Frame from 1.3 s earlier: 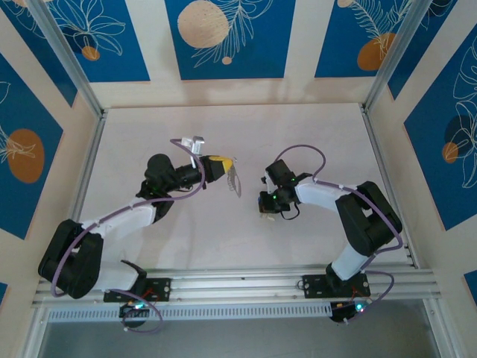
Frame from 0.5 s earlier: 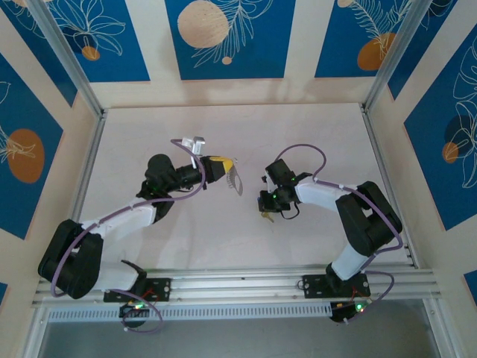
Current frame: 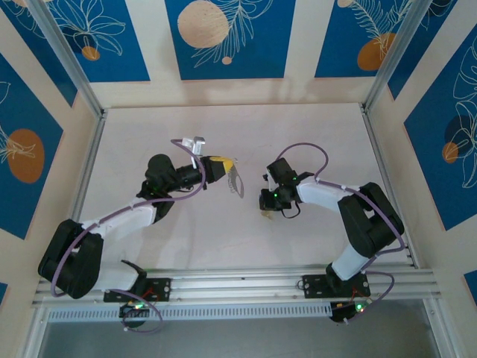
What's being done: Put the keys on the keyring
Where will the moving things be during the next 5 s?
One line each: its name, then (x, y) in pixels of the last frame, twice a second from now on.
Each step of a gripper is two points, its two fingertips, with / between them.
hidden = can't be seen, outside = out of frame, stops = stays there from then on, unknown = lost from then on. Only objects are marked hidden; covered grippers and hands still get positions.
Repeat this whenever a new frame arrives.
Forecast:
robot's right gripper: (262, 206)/(265, 206) (263, 206)/(266, 206) (265, 206)/(267, 206) (265, 206)/(269, 206) (265, 206)/(271, 206) (264, 207)/(271, 207) (264, 208)/(270, 207) (265, 208)/(268, 208) (269, 205)/(270, 205) (270, 196)/(272, 196) (263, 206)/(270, 205)

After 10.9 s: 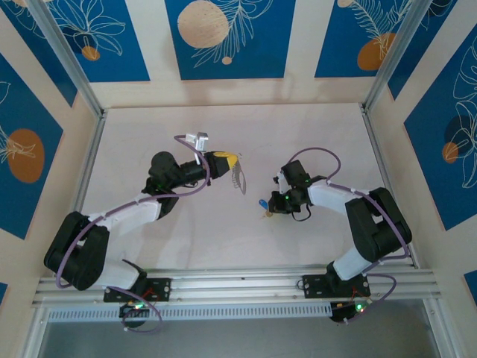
metal keyring holder with small rings: (238, 175) (238, 175) (239, 176) (242, 181) (246, 186) (249, 191) (250, 193) (250, 192) stops
brass key with blue tag: (265, 208) (265, 207) (270, 192) (266, 187) (263, 183) (256, 180) stops
robot's left gripper: (236, 158)/(236, 158) (236, 158)/(236, 158) (237, 158)/(237, 159) (239, 163)/(239, 163) (245, 171)/(245, 171) (249, 175)/(249, 175) (251, 177)/(251, 177) (251, 177)/(251, 177) (250, 174)/(250, 174) stops
robot's right gripper: (270, 209)/(272, 209) (271, 207)/(271, 207) (270, 193)/(270, 193) (269, 177)/(270, 177) (268, 178)/(268, 177) (258, 176)/(258, 176) (256, 174)/(256, 173) (255, 174)/(255, 174) (259, 172)/(259, 172) (255, 177)/(256, 177) (259, 176)/(259, 176)

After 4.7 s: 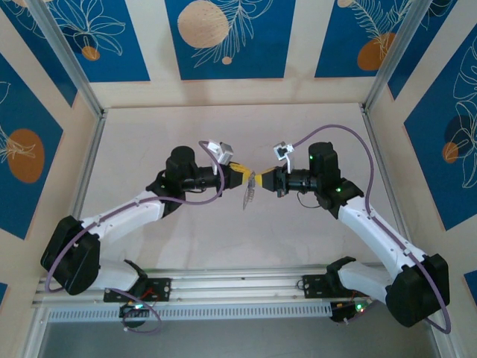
metal keyring holder with small rings: (250, 191) (253, 188) (250, 185) (254, 181) (256, 177) (254, 177) (251, 174) (249, 170) (246, 167) (244, 165) (242, 165)
brass key with blue tag: (253, 181) (256, 180) (255, 178) (259, 171) (260, 169) (259, 169) (256, 165) (252, 162) (248, 159) (247, 156) (245, 156)
robot's left gripper: (250, 173)/(250, 173) (251, 171)/(251, 171) (252, 166)/(252, 167) (254, 159)/(254, 159) (254, 157)/(254, 157) (254, 158)/(254, 158) (251, 154)/(252, 157) (236, 140)/(239, 147) (232, 132)/(234, 137) (237, 141)/(237, 144) (241, 144)/(241, 147)
robot's right gripper: (255, 178)/(255, 178) (259, 177)/(259, 177) (253, 182)/(255, 180) (269, 171)/(272, 168) (264, 158)/(268, 155) (257, 159)/(258, 158) (258, 157)/(258, 157) (255, 147)/(255, 147) (249, 150)/(249, 149) (245, 149)/(245, 148) (243, 148)/(243, 148)

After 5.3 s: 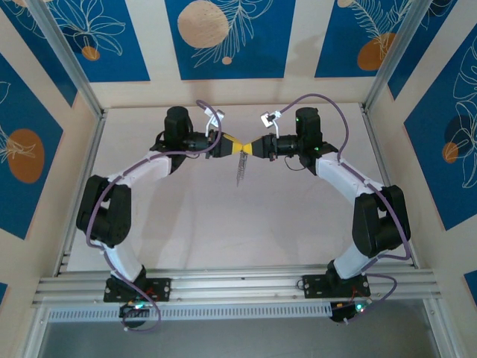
metal keyring holder with small rings: (241, 166) (242, 166) (244, 166) (245, 167) (246, 169) (248, 171) (239, 170) (237, 174) (240, 167) (238, 175) (247, 171)
brass key with blue tag: (244, 156) (244, 156) (248, 155) (252, 155) (253, 158) (254, 160) (247, 164) (247, 164) (244, 163) (247, 164) (250, 163)
robot's right gripper: (243, 148)/(243, 148) (244, 148)/(244, 148) (255, 146)/(257, 145) (256, 162)/(262, 159) (253, 160)/(259, 157) (253, 161)/(254, 160) (245, 166)/(246, 166) (245, 164)/(245, 164) (238, 165)/(238, 165) (249, 167)/(253, 164) (264, 157)/(268, 155)

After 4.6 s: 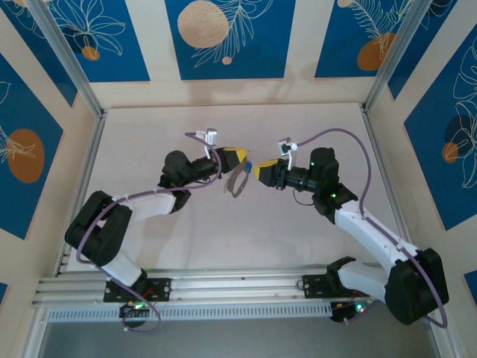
metal keyring holder with small rings: (237, 177) (250, 169) (254, 167) (247, 171) (249, 170) (248, 163) (247, 158) (246, 158) stops
brass key with blue tag: (248, 165) (250, 163) (252, 161) (252, 162) (251, 161) (254, 153) (254, 148) (250, 151) (247, 153) stops
robot's left gripper: (246, 152)/(246, 152) (247, 150)/(247, 150) (247, 150)/(247, 150) (247, 150)/(247, 150) (247, 149)/(247, 149) (243, 144)/(245, 146) (233, 129)/(236, 134) (238, 139)/(239, 142) (239, 141)/(240, 144) (240, 142)/(241, 144) (242, 143)/(242, 143)
robot's right gripper: (254, 168)/(258, 165) (262, 154)/(266, 152) (252, 152)/(254, 151) (251, 151)/(251, 151) (250, 151)/(250, 150) (254, 144)/(254, 143) (254, 135)/(254, 135) (248, 140)/(248, 140) (244, 142)/(244, 142) stops

